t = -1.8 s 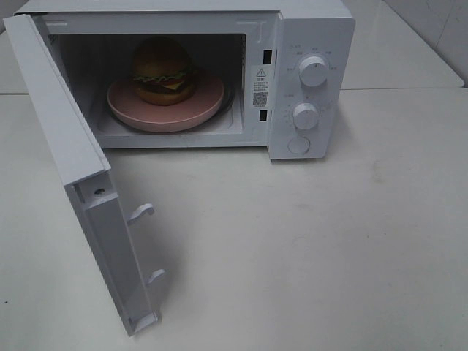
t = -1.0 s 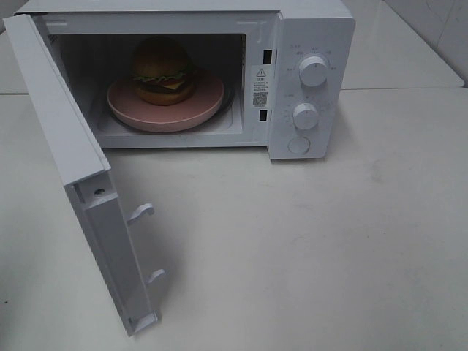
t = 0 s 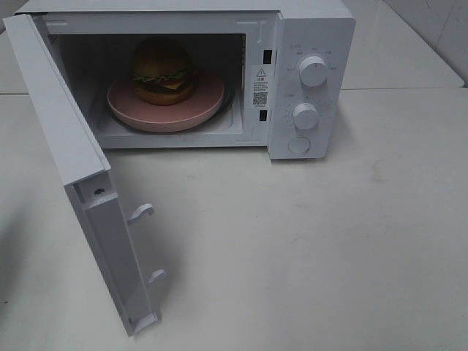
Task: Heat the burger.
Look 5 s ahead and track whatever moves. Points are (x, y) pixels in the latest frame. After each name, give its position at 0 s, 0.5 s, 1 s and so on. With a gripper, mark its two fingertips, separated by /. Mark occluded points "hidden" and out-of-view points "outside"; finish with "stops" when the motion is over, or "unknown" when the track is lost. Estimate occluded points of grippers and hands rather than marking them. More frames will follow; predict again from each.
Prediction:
white microwave door: (83, 173) (83, 173) (98, 164) (149, 104) (149, 94) (149, 92) (149, 89) stops
left gripper: outside (10, 115)/(13, 124) (45, 112)/(48, 121) (95, 85)/(99, 94) (139, 77)/(143, 85) (161, 77)/(165, 84) (182, 77)/(187, 82) (204, 77)/(208, 81) (207, 129)/(211, 134) (186, 183)/(191, 188) (79, 192)/(81, 198)

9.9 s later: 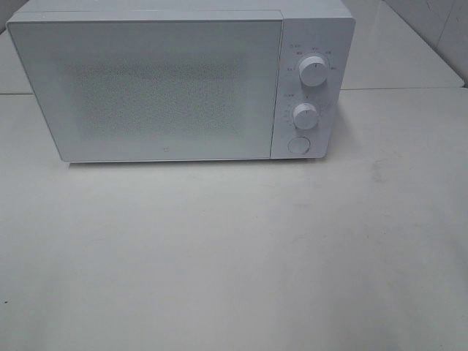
right gripper: outside (463, 105)/(465, 96) (423, 89)/(426, 80) (386, 104)/(391, 96) (350, 120)/(357, 112) (326, 123)/(339, 118) (310, 119)/(332, 117) (294, 115)/(325, 117) (287, 113)/(324, 116) (284, 113)/(326, 115) (292, 114)/(318, 116)

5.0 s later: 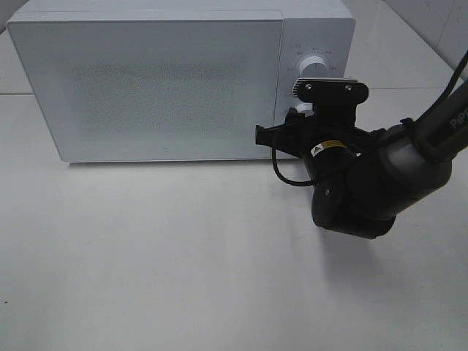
right gripper: (292, 114)/(318, 116) (294, 112)/(317, 119) (299, 107)/(313, 124) (305, 105)/(307, 126) (308, 104)/(303, 127) (309, 104)/(301, 127) (310, 104)/(301, 127) (309, 104)/(301, 128) (305, 99)/(297, 139) (297, 85)/(293, 136) (301, 99)/(306, 153)

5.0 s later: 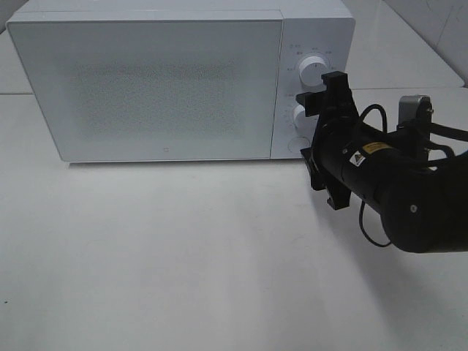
right gripper: (301, 99)/(306, 153) (276, 132)/(312, 173) (246, 179)/(249, 158) (276, 206)/(278, 191) (341, 205)/(338, 195) outside outside outside outside outside outside

